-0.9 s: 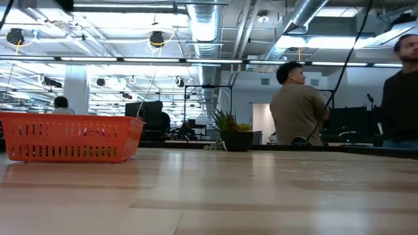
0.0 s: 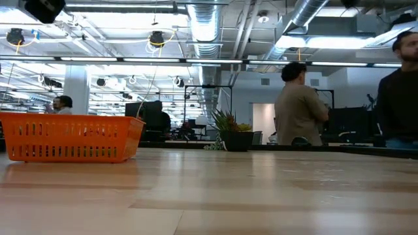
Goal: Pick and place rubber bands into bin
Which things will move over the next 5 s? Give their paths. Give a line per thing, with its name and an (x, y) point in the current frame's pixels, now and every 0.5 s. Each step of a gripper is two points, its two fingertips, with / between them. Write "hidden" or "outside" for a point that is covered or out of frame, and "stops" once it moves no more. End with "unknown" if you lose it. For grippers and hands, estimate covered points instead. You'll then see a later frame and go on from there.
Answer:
robot's left gripper: outside outside outside outside (60, 21)/(45, 10) (65, 26)/(52, 15) stops
robot's right gripper: outside outside/(332, 4) (333, 23)/(324, 33) (329, 39)/(321, 48) (330, 51)/(322, 59) (336, 77)/(329, 84) (337, 79)/(330, 86) stops

